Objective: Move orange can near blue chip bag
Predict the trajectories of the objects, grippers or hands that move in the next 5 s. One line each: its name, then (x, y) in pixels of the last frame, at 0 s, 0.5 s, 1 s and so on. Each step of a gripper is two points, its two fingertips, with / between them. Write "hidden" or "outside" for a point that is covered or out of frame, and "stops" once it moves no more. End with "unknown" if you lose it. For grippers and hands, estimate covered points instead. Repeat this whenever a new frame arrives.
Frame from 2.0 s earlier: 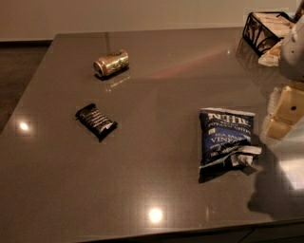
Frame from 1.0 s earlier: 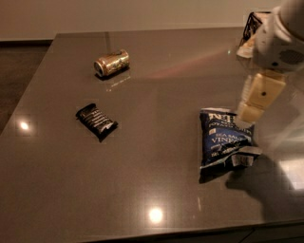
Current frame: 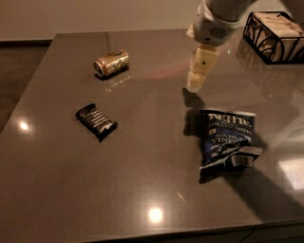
robot gripper: (192, 91)/(187, 35) (174, 80)/(170, 30) (158, 75)/(155, 29) (147, 75)/(142, 31) (143, 73)/(130, 33) (143, 72)/(119, 35) (144, 69)/(110, 36) (145, 69)/(108, 37) (146, 68)/(105, 37) (143, 69)/(100, 41) (140, 70)/(95, 45)

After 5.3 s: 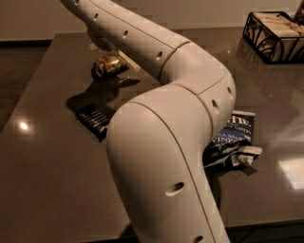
orange can: (111, 63) (111, 63) (113, 64) (112, 64) (114, 63) (121, 63) (129, 65) (135, 66) (142, 67) (150, 73) (159, 83)
robot gripper: (138, 70)/(92, 48) (134, 71)/(95, 53) (126, 71)/(102, 58) (123, 69)/(102, 58) (126, 67)/(104, 57) (133, 67)/(111, 57) (143, 69)/(119, 59) (148, 71)/(124, 60) (156, 73)/(131, 62) (164, 78)/(138, 67) (174, 89)/(146, 77)

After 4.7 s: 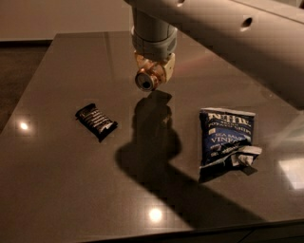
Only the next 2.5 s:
orange can: (153, 75) (162, 87) (173, 100) (177, 108) (180, 113) (182, 115)
robot gripper: (167, 80)/(140, 69) (177, 93)/(149, 81) (188, 104)/(159, 93) (193, 113)/(163, 101) (195, 118)/(166, 106) (197, 121)/(168, 109)

